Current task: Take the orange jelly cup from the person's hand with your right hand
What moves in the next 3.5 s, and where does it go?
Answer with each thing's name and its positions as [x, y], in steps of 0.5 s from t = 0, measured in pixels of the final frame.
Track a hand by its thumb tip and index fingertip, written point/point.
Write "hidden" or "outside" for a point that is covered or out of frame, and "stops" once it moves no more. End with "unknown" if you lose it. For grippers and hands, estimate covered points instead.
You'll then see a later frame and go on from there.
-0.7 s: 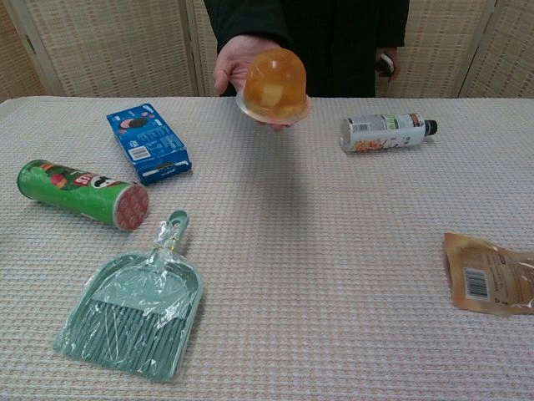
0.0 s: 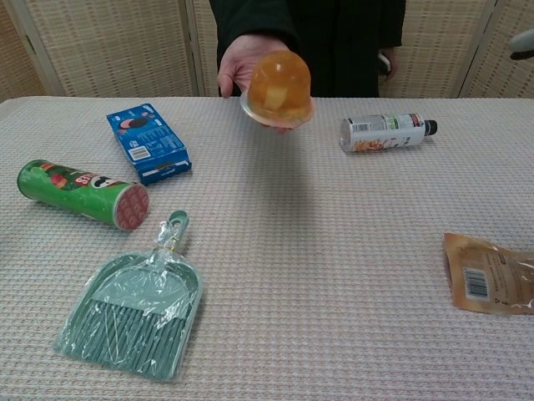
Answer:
orange jelly cup: [279, 90] [274, 94] [269, 99] [265, 106] [275, 105] [336, 88] [394, 136] [381, 175]
person's left hand (as seen in image): [225, 96]/[265, 125] [210, 101]/[261, 130] [197, 106]/[256, 135] [194, 112]/[254, 141] [197, 115]/[257, 144] [190, 104]/[254, 128] stops
right robot hand: [532, 125]/[510, 47] [394, 129]/[355, 44] [280, 130]/[231, 50] [270, 127]/[238, 84] [277, 118]/[250, 83] [339, 100]/[311, 62] [397, 147]/[370, 114] [383, 184]/[359, 155]

